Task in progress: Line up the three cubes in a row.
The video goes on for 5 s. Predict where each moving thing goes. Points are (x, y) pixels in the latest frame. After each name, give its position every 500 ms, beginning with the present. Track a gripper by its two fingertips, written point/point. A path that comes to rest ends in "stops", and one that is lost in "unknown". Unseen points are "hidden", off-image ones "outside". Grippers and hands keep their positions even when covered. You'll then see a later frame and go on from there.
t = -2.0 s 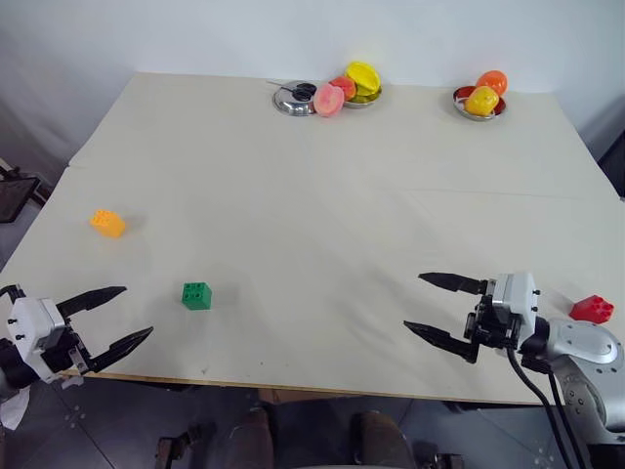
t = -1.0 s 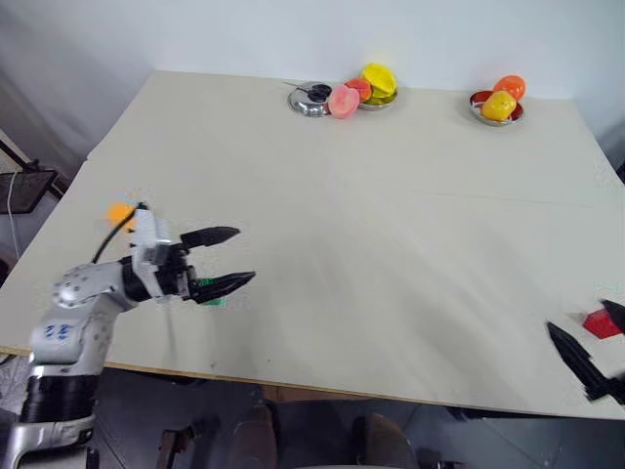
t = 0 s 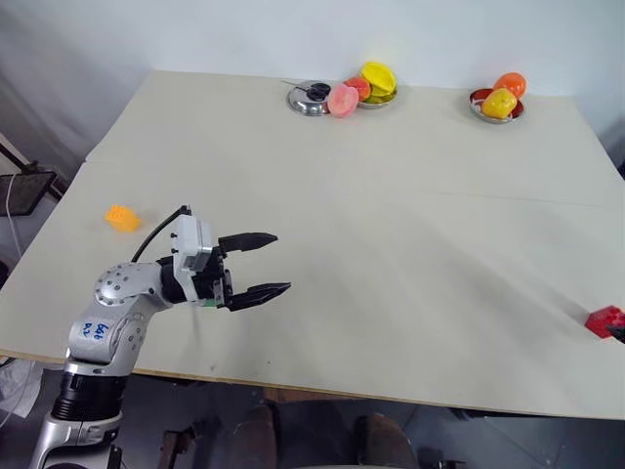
red toy block: (606, 321) (596, 312) (574, 306) (467, 267) (424, 270) (422, 267) (413, 265) (415, 266) (416, 266) (422, 268) (422, 268)
green toy block: (208, 294) (200, 297) hidden hidden hidden hidden (192, 300) (194, 298) (233, 289) (283, 275) (341, 270)
yellow toy block: (122, 218) (112, 225) (111, 225) (106, 226) (112, 223) (111, 223) (101, 229) (103, 227) (105, 226) (112, 222) (112, 222)
left gripper: (278, 237)/(291, 284) (277, 242)/(288, 290) (285, 255)/(290, 309) (283, 255)/(291, 307) (276, 252)/(285, 304) (264, 248)/(275, 298) (106, 280)/(143, 308) (132, 296)/(168, 322) (212, 276)/(239, 301) (275, 265)/(287, 287) (340, 260)/(343, 281)
right gripper: (623, 296)/(605, 327) (615, 293)/(593, 321) (569, 292)/(561, 307) (458, 255)/(459, 274) (414, 248)/(418, 275) (412, 225)/(417, 268) (419, 250)/(415, 305) (407, 257)/(401, 312) (428, 267)/(418, 319) (455, 277)/(439, 325) (478, 286)/(456, 331)

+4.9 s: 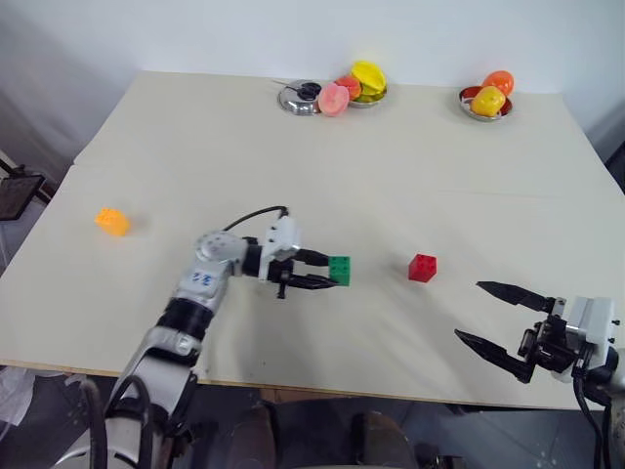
green toy block: (339, 271) (350, 266) (359, 262) (351, 261) (351, 261) (355, 261) (352, 261) (350, 261) (353, 261) stops
yellow toy block: (112, 222) (113, 221) (115, 219) (103, 225) (105, 224) (112, 220) (107, 224) (119, 223) (304, 258) (302, 257) (296, 257)
left gripper: (338, 261)/(341, 282) (349, 257)/(351, 277) (355, 250)/(359, 274) (294, 223)/(298, 263) (122, 264)/(164, 280) (49, 271)/(101, 268) (69, 248)/(112, 243) (112, 222)/(143, 221) (311, 248)/(316, 271) (308, 249)/(313, 271) (303, 243)/(303, 278)
right gripper: (476, 283)/(454, 329) (488, 296)/(461, 340) (495, 302)/(465, 345) (463, 276)/(437, 321) (403, 263)/(388, 313) (387, 261)/(376, 313) (392, 260)/(377, 310) (403, 261)/(383, 308) (462, 285)/(437, 331) (464, 293)/(436, 339) (461, 292)/(433, 337)

